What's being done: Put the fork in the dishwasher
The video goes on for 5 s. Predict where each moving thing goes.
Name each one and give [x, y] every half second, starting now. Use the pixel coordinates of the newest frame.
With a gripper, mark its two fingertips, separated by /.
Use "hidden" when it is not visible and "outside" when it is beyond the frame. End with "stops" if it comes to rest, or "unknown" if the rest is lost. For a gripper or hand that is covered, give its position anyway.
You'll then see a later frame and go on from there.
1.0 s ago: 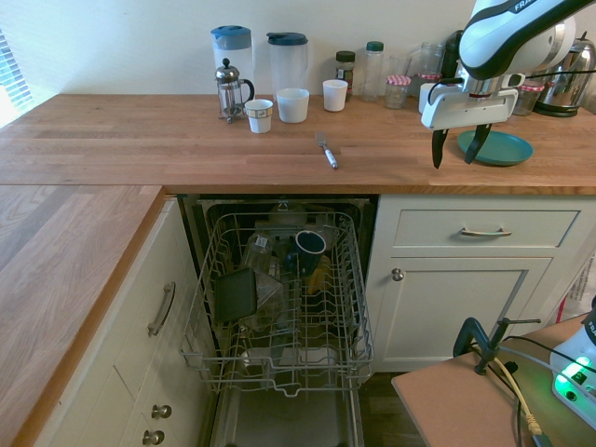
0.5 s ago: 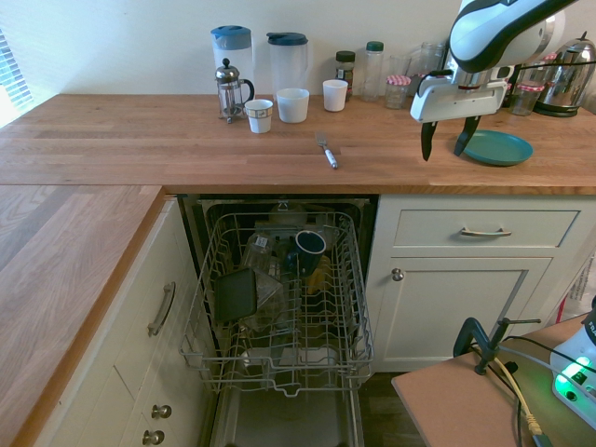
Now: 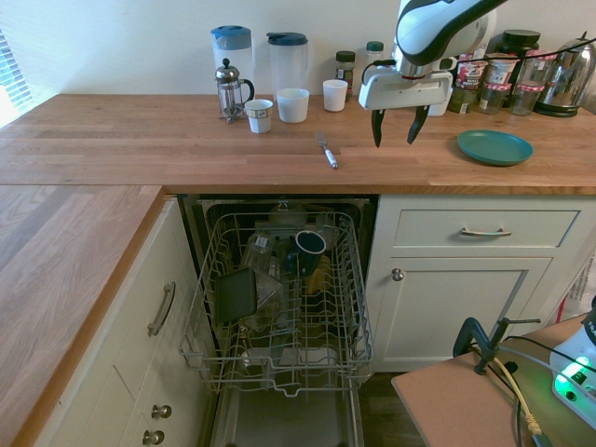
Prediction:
fork with white handle: [327, 151] [327, 151] [327, 151] [327, 151] [327, 151] [327, 151] [327, 151] [328, 147] [332, 140] [338, 135] [339, 158]
robot gripper: [378, 147]/[410, 144] [340, 142]/[373, 139] [318, 145]/[349, 143] [312, 150]/[343, 148] [310, 153]/[341, 151] [313, 154]/[337, 153] [319, 154]/[332, 153] [324, 150]/[331, 149] [329, 142]/[335, 141] [335, 137]/[342, 136] [336, 159]/[342, 158]

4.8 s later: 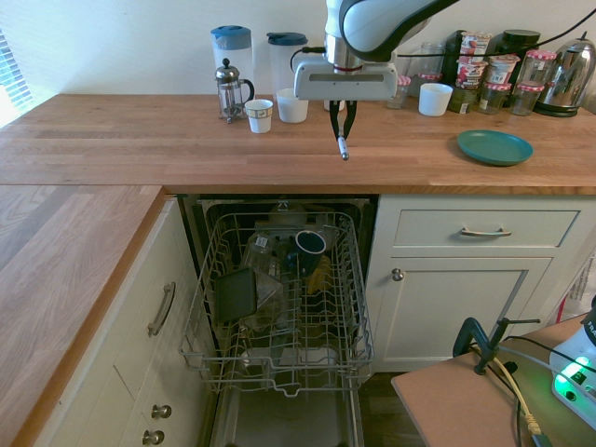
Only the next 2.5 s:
fork with white handle: [341, 139] [336, 186] [330, 231] [324, 270] [320, 294] [324, 299]
robot gripper: [338, 141]/[345, 140] [332, 187]/[339, 186] [326, 230]/[334, 229] [320, 269]/[328, 268] [316, 293]/[324, 292] [320, 298]/[328, 297]

